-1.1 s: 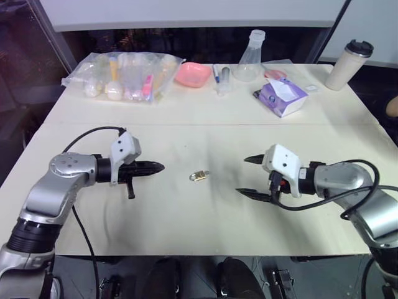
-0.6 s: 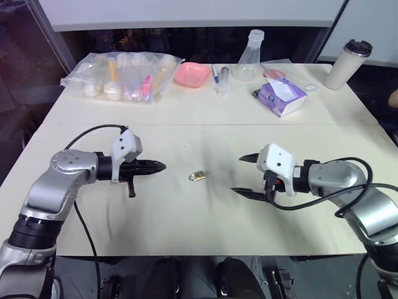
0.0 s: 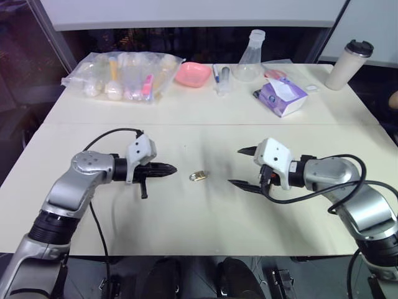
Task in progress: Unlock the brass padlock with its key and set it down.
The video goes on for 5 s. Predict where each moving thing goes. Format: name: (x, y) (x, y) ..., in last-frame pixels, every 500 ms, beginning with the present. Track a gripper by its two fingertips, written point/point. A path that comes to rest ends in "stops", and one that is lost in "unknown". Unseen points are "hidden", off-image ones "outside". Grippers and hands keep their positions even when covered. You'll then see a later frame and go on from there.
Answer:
brass padlock: (198, 176) (198, 176) (198, 176) (197, 175) (194, 166) (190, 158) (188, 153) (188, 151) (186, 153) stops
small silver key: (206, 173) (206, 173) (206, 173) (206, 172) (204, 166) (201, 161) (200, 157) (199, 155) (197, 156) stops
left gripper: (176, 168)/(177, 171) (186, 167)/(188, 175) (196, 168)/(200, 180) (202, 168)/(208, 182) (200, 161)/(204, 174) (199, 155)/(200, 166) (198, 151)/(198, 161) (198, 149)/(198, 159) (196, 151)/(195, 161) stops
right gripper: (237, 151)/(228, 180) (238, 152)/(228, 181) (239, 154)/(228, 182) (237, 154)/(227, 182) (223, 149)/(216, 174) (208, 144)/(206, 166) (200, 148)/(201, 157) (199, 150)/(200, 156) (200, 149)/(201, 158) (196, 151)/(199, 159) (192, 152)/(196, 160)

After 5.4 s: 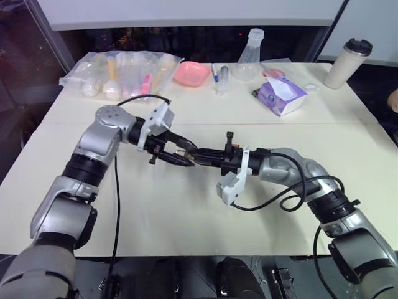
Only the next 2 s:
left gripper: (198, 149)/(195, 165) (194, 148)/(191, 162) (187, 148)/(185, 151) (184, 158)/(183, 160) (176, 157)/(175, 159)

